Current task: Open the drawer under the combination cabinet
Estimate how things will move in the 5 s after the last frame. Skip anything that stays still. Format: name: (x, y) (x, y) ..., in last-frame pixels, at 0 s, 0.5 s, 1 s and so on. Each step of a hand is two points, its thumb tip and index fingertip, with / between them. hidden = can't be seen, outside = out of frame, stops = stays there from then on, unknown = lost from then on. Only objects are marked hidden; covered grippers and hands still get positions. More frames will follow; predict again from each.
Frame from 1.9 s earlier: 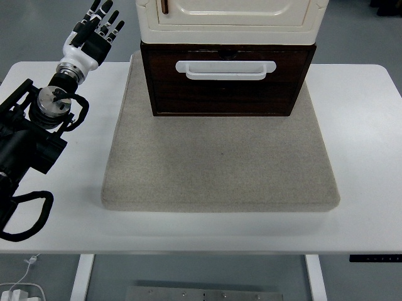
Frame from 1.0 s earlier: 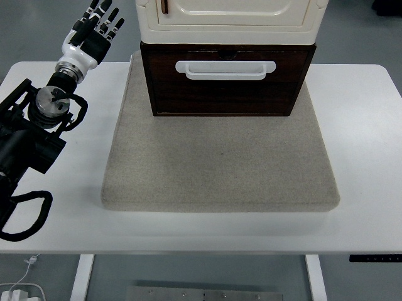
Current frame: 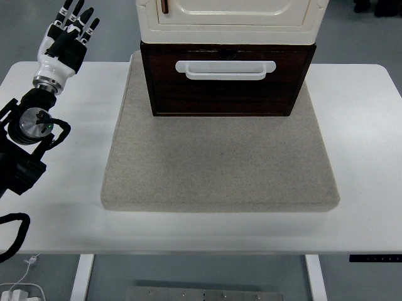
black and white robot hand: (92, 9)/(70, 0) (100, 34)/(83, 4) (98, 52)/(95, 6) (91, 60)/(94, 6) (102, 64)/(116, 1) (107, 50)/(126, 0) (129, 58)/(153, 0) (154, 68)/(196, 2) (180, 77)/(230, 7) (183, 90)/(226, 35) (202, 105)/(244, 55)

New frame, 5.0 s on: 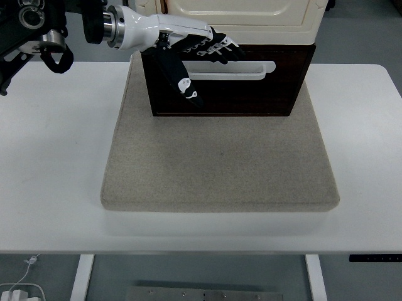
black and white robot hand: (202, 105)/(244, 55) (207, 113)/(248, 68) (209, 117)/(250, 74) (206, 113)/(244, 73) (212, 103)/(247, 62) (212, 103)/(244, 62) (214, 105)/(245, 64) (217, 107)/(247, 66) (217, 109)/(246, 68) (222, 115)/(252, 76) (225, 118)/(255, 78)

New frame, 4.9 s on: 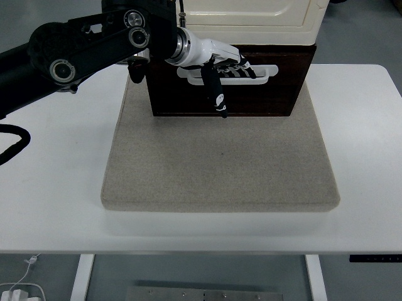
dark wooden drawer with white handle: (228, 70) (228, 71) (228, 73) (229, 75) (229, 78) (229, 80) stops
black and white robot hand: (225, 117)/(255, 78) (227, 119)/(257, 80) (226, 120)/(258, 82) (227, 124)/(261, 86) (228, 127)/(264, 90) (229, 130)/(267, 94) (232, 130)/(270, 93) (230, 129)/(269, 91) (230, 131)/(268, 94) (230, 133)/(269, 95) (231, 134)/(270, 96)

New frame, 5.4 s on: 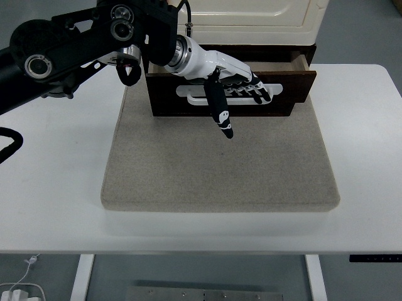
black and white robot hand: (231, 137)/(269, 100) (232, 139)/(271, 101) (235, 140)/(275, 103) (239, 133)/(279, 94) (249, 113)/(292, 69) (265, 78)/(311, 24) outside outside outside outside outside

